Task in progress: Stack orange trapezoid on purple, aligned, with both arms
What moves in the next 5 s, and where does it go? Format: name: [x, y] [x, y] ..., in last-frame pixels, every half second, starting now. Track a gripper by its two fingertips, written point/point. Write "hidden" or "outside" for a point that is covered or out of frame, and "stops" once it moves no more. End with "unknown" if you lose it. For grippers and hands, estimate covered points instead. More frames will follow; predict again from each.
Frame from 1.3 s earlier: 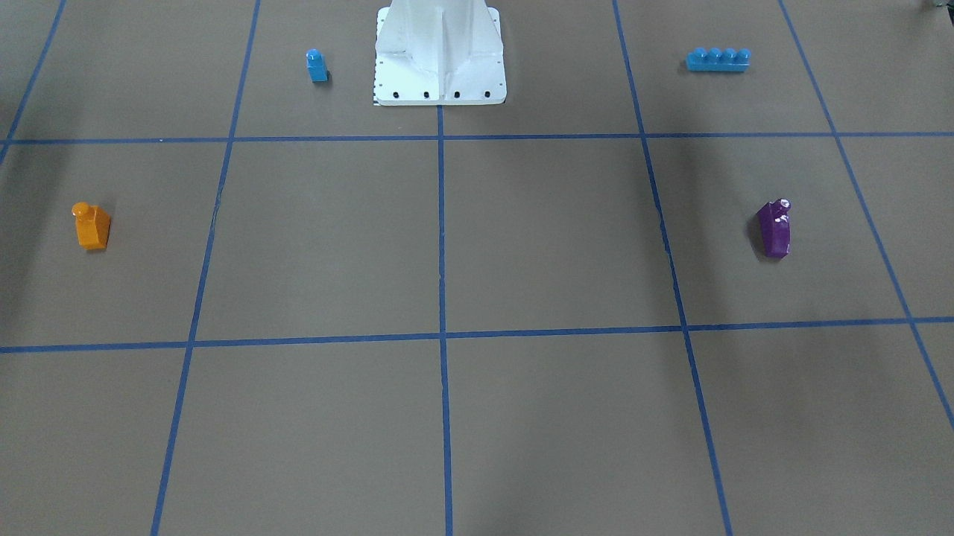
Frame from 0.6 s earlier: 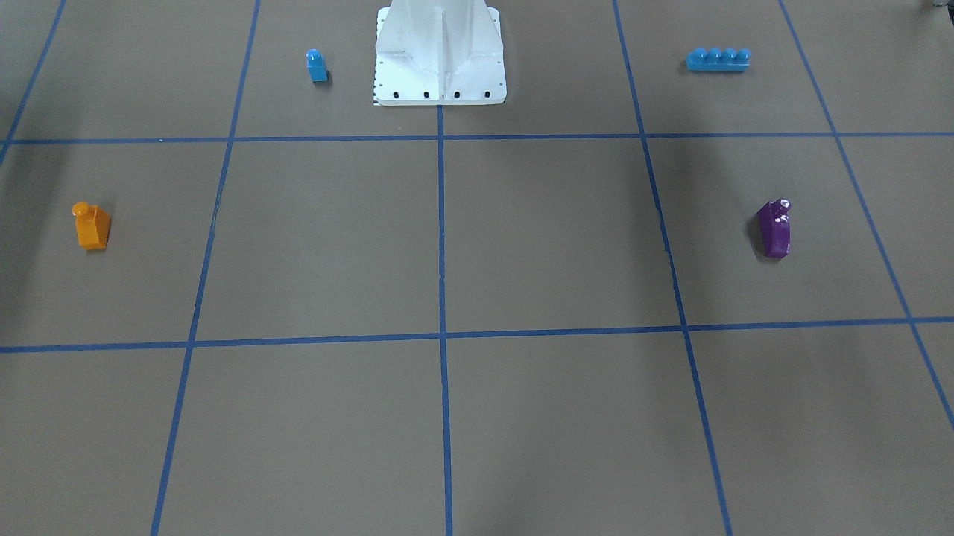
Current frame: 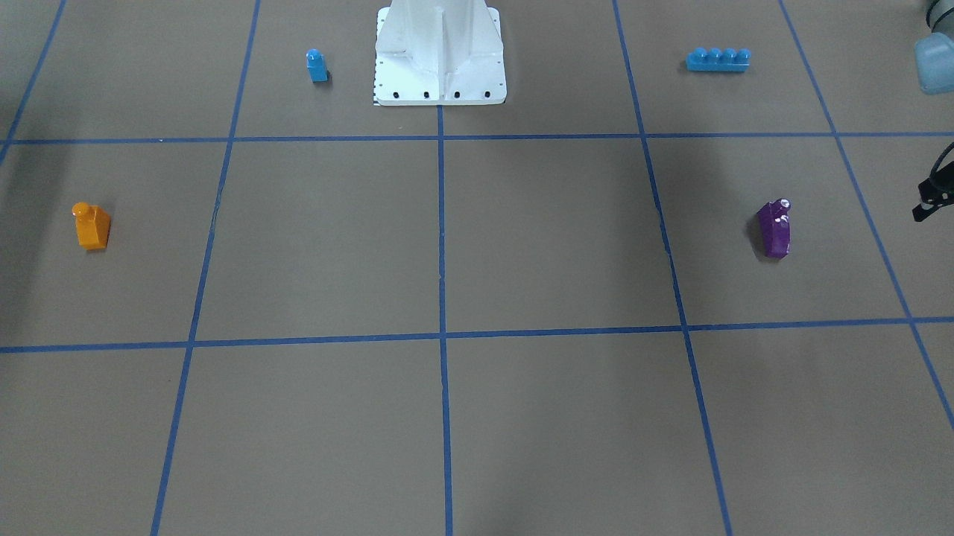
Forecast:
purple trapezoid block: [775, 229] [775, 229] [775, 229] [773, 230] [756, 235] [739, 239] [683, 251] [538, 279] [455, 292] [432, 297] [434, 299]
robot's left gripper: outside/[916, 219] [872, 234]/[821, 232] [815, 224]/[768, 225] [801, 218]/[756, 219] [787, 219]/[760, 219] [769, 212]/[752, 212] [699, 244]/[680, 240] [538, 266]/[518, 261] [452, 280]/[433, 274] [446, 288]/[428, 282] [453, 291]/[431, 284]

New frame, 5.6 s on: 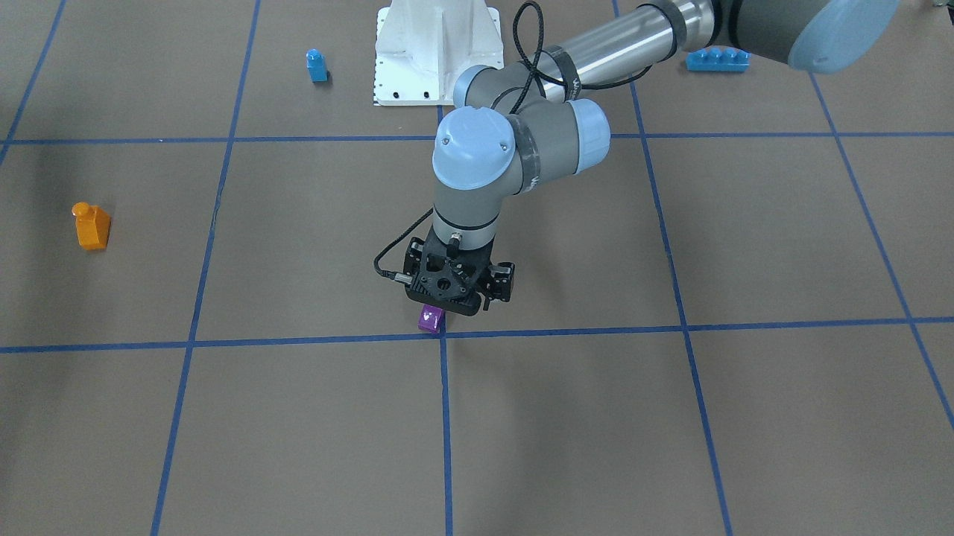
orange trapezoid block: [91, 226] [91, 226] [91, 226] [91, 226] [92, 222] [92, 217] [119, 219] [212, 234] [307, 252] [406, 274] [425, 278]
robot's left gripper: [482, 305]/[427, 289] [530, 280]/[464, 268] [556, 271]/[489, 262] [560, 272]/[493, 262] [565, 272]/[499, 264] [566, 273]/[501, 264] [588, 277]/[521, 268] [725, 300]/[656, 286] [872, 295]/[799, 278] [919, 290]/[844, 272] [922, 289]/[847, 271]
robot's right gripper: outside [16, 202]/outside [87, 205]/[29, 213] [114, 213]/[59, 222] [120, 223]/[70, 230] [105, 223]/[85, 226] [114, 215]/[94, 218] [183, 238]/[161, 241] [342, 246]/[319, 245] [432, 276]/[412, 269] [448, 279]/[429, 271]

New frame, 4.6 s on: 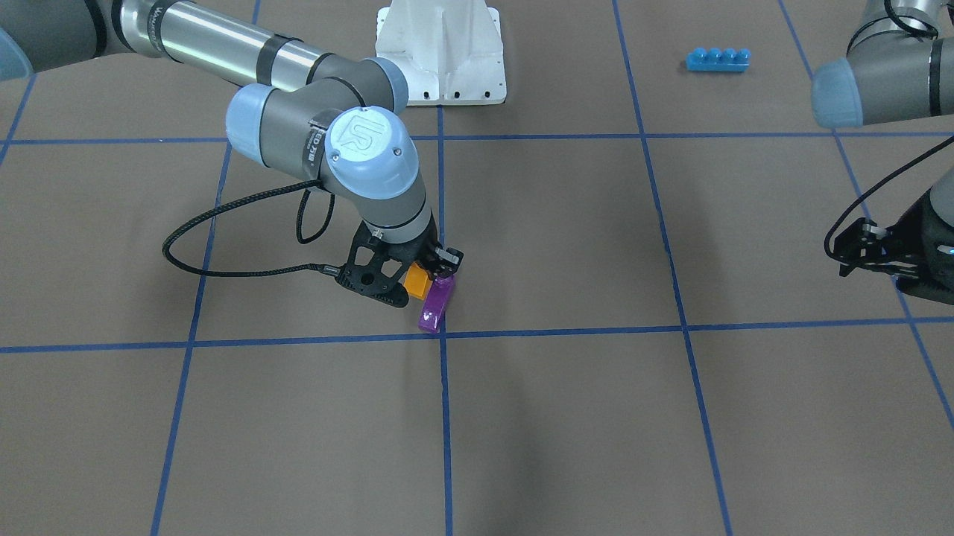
orange trapezoid block: [420, 277] [426, 278] [431, 279] [436, 280] [438, 281] stops
robot's left gripper: [920, 289]/[845, 272] [922, 289]/[847, 271] [922, 289]/[847, 271] [922, 288]/[848, 271] [922, 287]/[848, 270] [921, 286]/[848, 270] [921, 286]/[848, 270] [936, 286]/[861, 269] outside/[952, 240] outside outside
robot's right gripper: [436, 278]/[417, 271] [448, 279]/[429, 271] [449, 282]/[431, 275] [450, 286]/[432, 278] [451, 287]/[433, 279] [455, 287]/[437, 281] [471, 288]/[435, 276] [472, 278]/[415, 262] [310, 249]/[239, 243] outside outside

